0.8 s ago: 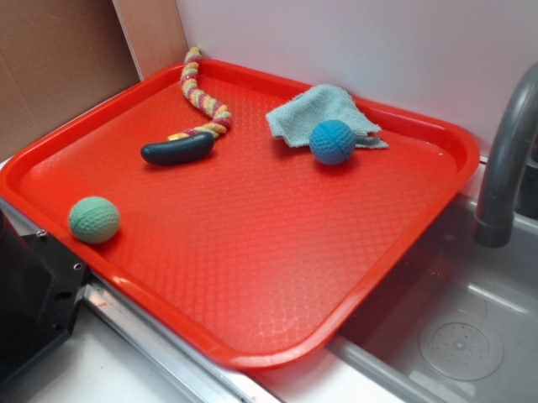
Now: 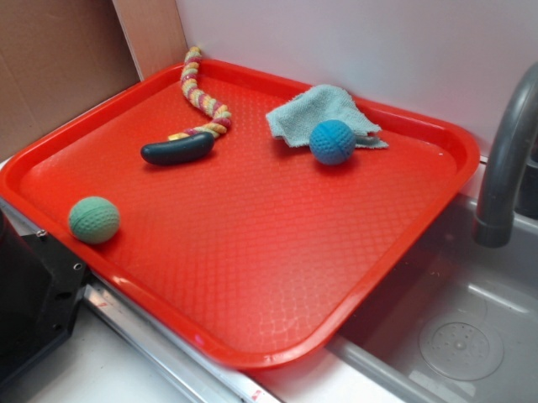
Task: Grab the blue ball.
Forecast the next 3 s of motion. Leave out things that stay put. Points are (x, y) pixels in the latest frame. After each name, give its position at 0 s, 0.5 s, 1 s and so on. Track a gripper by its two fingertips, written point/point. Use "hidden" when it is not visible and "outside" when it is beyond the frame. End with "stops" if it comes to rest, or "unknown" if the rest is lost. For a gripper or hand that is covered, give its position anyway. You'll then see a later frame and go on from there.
blue ball: (332, 142) (332, 142) (332, 142) (332, 142) (335, 144) (323, 121) (286, 68)
robot's right gripper: outside (160, 29)/(239, 4) (249, 73)/(316, 50) (299, 137)/(363, 123) (313, 163)/(370, 155) (310, 151)/(350, 149) (273, 84)/(309, 90)

